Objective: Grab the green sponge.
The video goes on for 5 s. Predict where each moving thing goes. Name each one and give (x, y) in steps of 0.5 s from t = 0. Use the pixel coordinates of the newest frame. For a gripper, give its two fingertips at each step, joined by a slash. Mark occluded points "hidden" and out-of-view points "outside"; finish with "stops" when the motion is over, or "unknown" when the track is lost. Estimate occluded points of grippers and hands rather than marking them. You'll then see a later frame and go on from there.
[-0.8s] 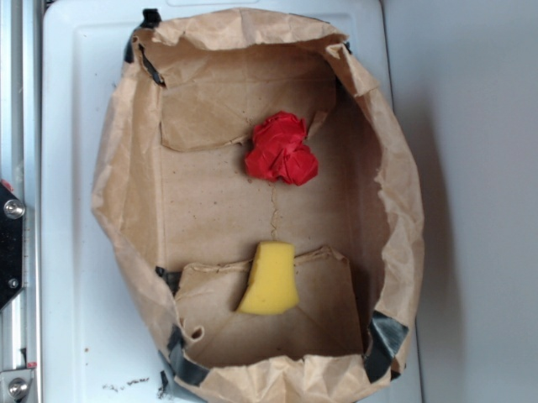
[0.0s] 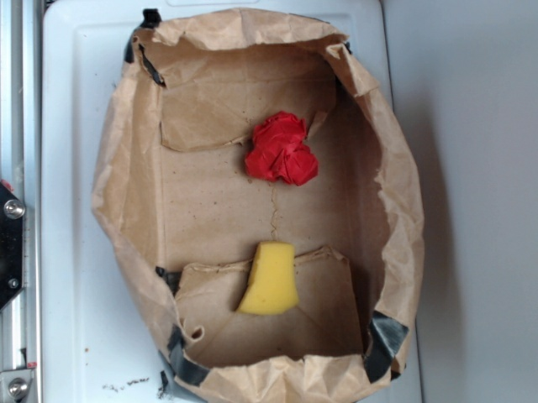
black robot gripper: outside (38, 172)/(55, 298) (46, 147)/(63, 273) outside outside outside outside outside (52, 172)/(67, 290) (121, 183)/(148, 293) (195, 195)/(231, 306)

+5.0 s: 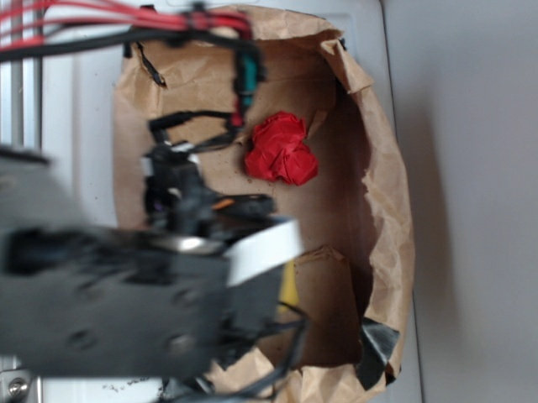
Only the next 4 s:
yellow sponge: (270, 280) (270, 280) (270, 280) (270, 280) (270, 280) (270, 282) (270, 284) (257, 287) (236, 290)
black robot gripper: (195, 195)/(231, 306) (221, 152)/(252, 267) (225, 134)/(255, 250) (241, 152)/(270, 259) (267, 189)/(293, 283) (269, 220)/(283, 300) (270, 252)/(273, 317) (257, 267)/(257, 324) (235, 270)/(236, 326)

